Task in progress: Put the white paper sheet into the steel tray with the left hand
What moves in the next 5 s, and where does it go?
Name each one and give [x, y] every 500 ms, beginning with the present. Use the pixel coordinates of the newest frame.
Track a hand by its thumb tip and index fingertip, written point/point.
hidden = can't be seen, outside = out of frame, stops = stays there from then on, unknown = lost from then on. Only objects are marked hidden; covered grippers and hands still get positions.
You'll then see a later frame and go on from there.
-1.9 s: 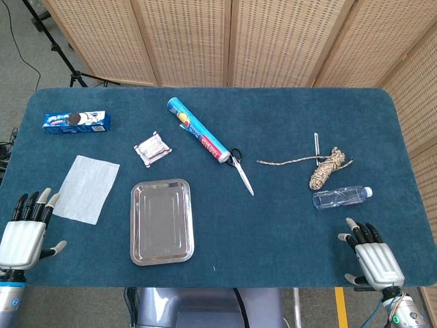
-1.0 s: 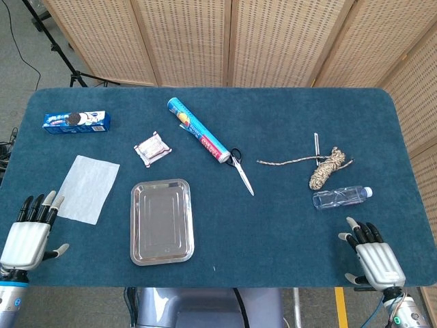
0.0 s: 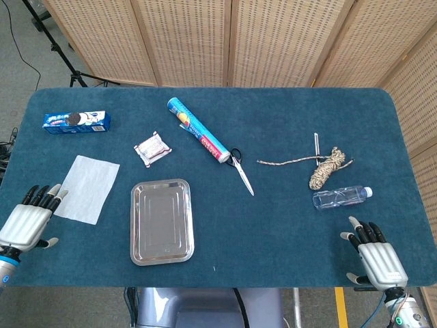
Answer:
left robot hand: [57, 239]/[66, 191] [51, 236]/[58, 202] [38, 233]/[48, 206] [47, 227]/[56, 201] [50, 225]/[59, 200] [50, 224]/[60, 200] [52, 218]/[61, 199] [55, 212]/[63, 201] [57, 208]/[63, 202] [57, 204]/[61, 200] [59, 205]/[64, 201]

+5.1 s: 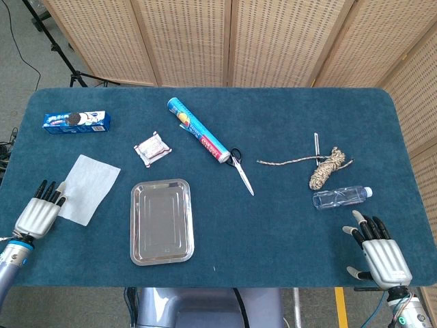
white paper sheet: [84, 190] [81, 193] [85, 190] [87, 189] [87, 184] [89, 175] [95, 165] [109, 166] [133, 165] [155, 175] [164, 190]
left robot hand: [59, 205]/[64, 201] [59, 205]/[63, 202] [59, 201]/[63, 197] [60, 197]/[64, 194] [63, 186]/[67, 182] [69, 170]/[73, 166] [83, 155]/[87, 150] [100, 148]/[104, 143] [120, 145]/[124, 141] [140, 162]/[144, 157] [154, 180]/[159, 176]

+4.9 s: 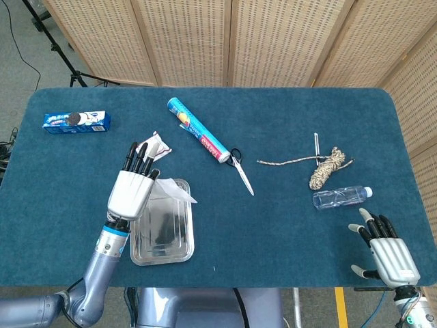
white paper sheet: [163, 189] [168, 193] [177, 199] [173, 207] [168, 213] [165, 218] [160, 220] stops
left robot hand: [153, 177]/[157, 173] [160, 194]/[165, 191] [178, 208]/[182, 206] [173, 220]/[177, 218] [167, 228]/[171, 226] [165, 230]/[170, 229] [160, 228]/[164, 226] [158, 231]/[162, 230] [156, 235]/[160, 234] [158, 237]/[162, 236] [158, 238]/[162, 237]

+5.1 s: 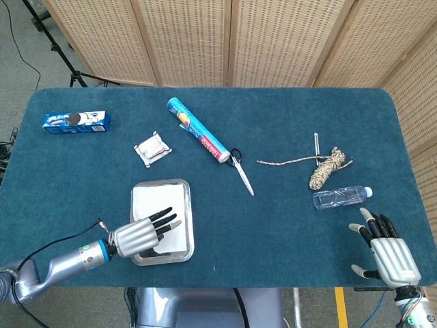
left robot hand: [158, 238]/[162, 237] [159, 240]/[163, 238] [158, 241]/[163, 239] [158, 241]/[163, 240] [156, 243]/[165, 240] [154, 244]/[166, 238] [154, 247]/[168, 239] [152, 252]/[171, 241] [146, 253]/[170, 239] [133, 246]/[158, 226] [113, 232]/[129, 200]

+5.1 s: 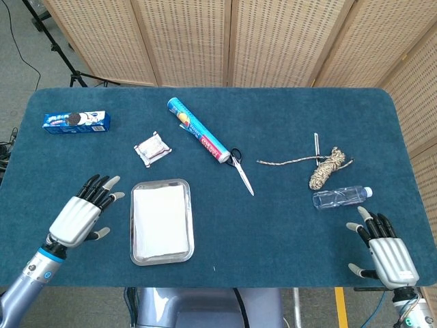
left robot hand: [109, 230]/[124, 195] [126, 224]/[137, 206] [142, 231]/[155, 209] [150, 241]/[165, 215] [148, 248]/[164, 222] [147, 252]/[162, 226] [148, 252]/[163, 226] [150, 253]/[165, 226] [150, 246]/[164, 218] [137, 239]/[148, 205] [106, 245]/[111, 202]

